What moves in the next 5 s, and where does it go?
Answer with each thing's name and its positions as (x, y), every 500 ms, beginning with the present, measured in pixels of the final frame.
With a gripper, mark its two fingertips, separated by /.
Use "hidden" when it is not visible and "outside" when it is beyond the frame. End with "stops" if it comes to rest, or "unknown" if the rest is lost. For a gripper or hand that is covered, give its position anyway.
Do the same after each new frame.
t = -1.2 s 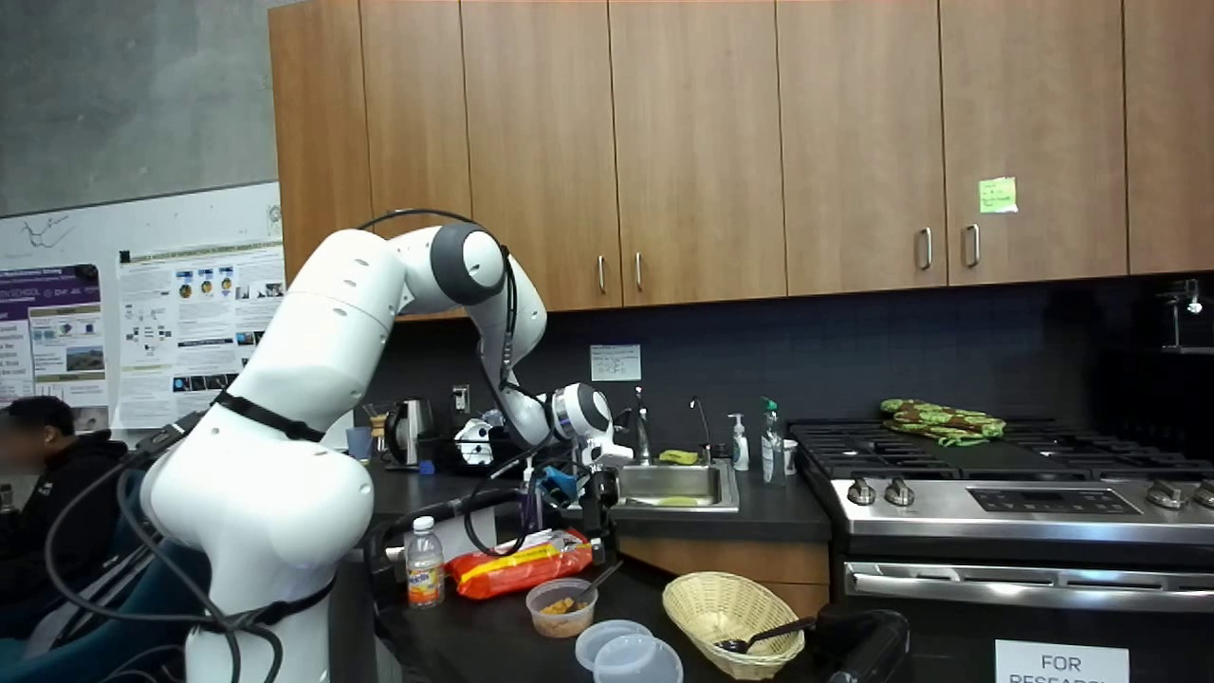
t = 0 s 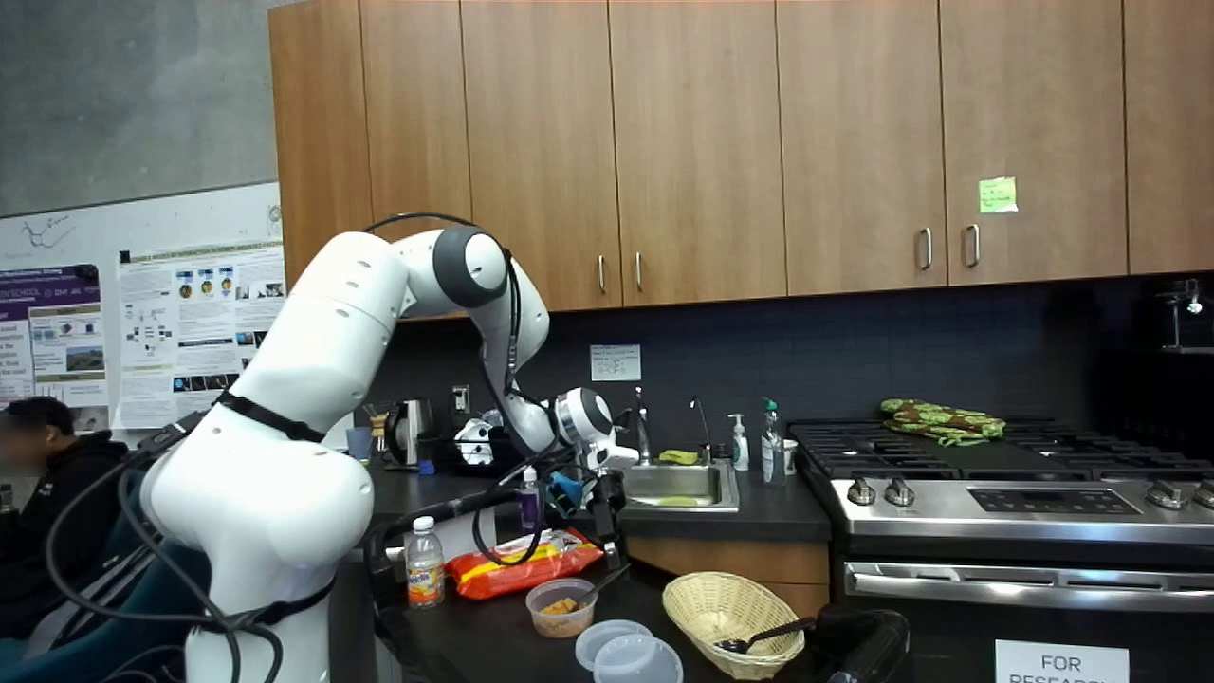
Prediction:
clear plastic bowl with orange snacks: (561, 607) (561, 607) (561, 607) (568, 605) (583, 601) stops
dark spoon: (588, 590) (589, 588) (590, 587) (598, 582) (613, 579) (613, 576) (610, 574) (617, 577) (617, 576) (610, 575) (598, 572)
gripper: (616, 568)/(625, 578) (626, 579)/(629, 582) (622, 577)/(622, 578) (632, 557)/(632, 557) (659, 546)/(660, 546) (638, 550)/(639, 550) (639, 545)/(640, 545) (651, 545)/(652, 545) (651, 547)/(652, 547) (639, 549)/(640, 550) (623, 546)/(624, 546)

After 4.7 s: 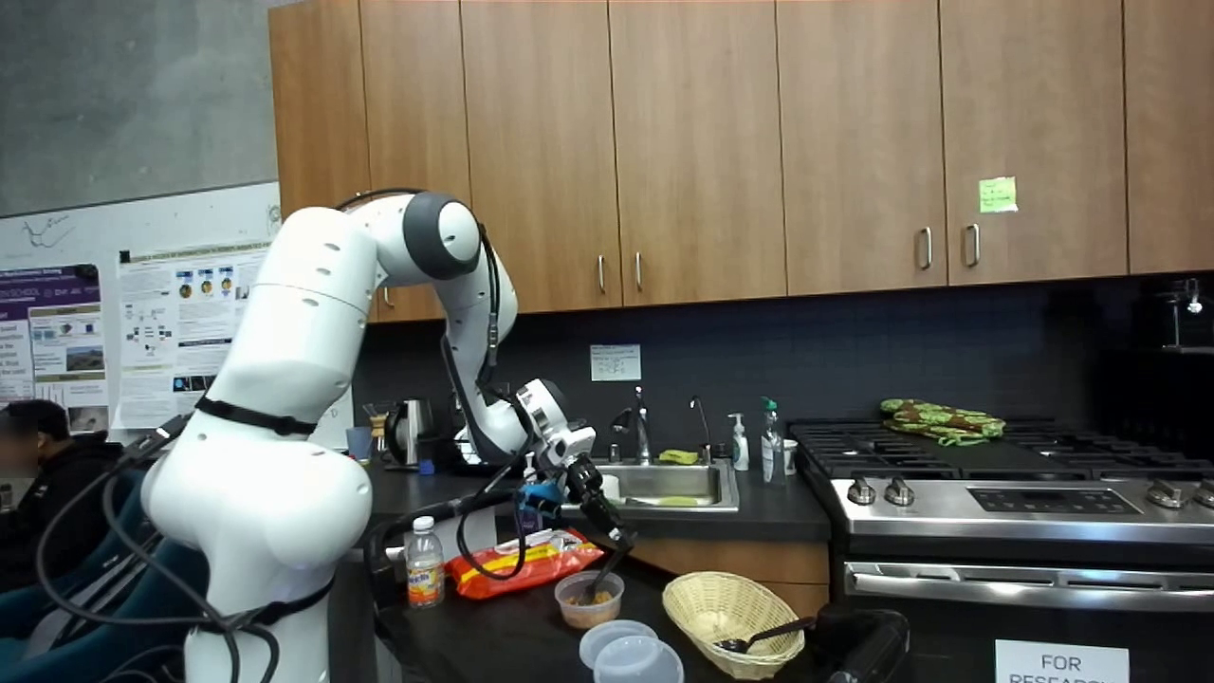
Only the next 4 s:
gripper: (631, 549)/(632, 549) (622, 541)/(623, 541) (634, 533)/(634, 533) (649, 541)/(650, 541) (638, 547)/(639, 547) (624, 549)/(632, 550) (593, 537)/(604, 533) (576, 517)/(575, 508) (561, 492)/(544, 481)

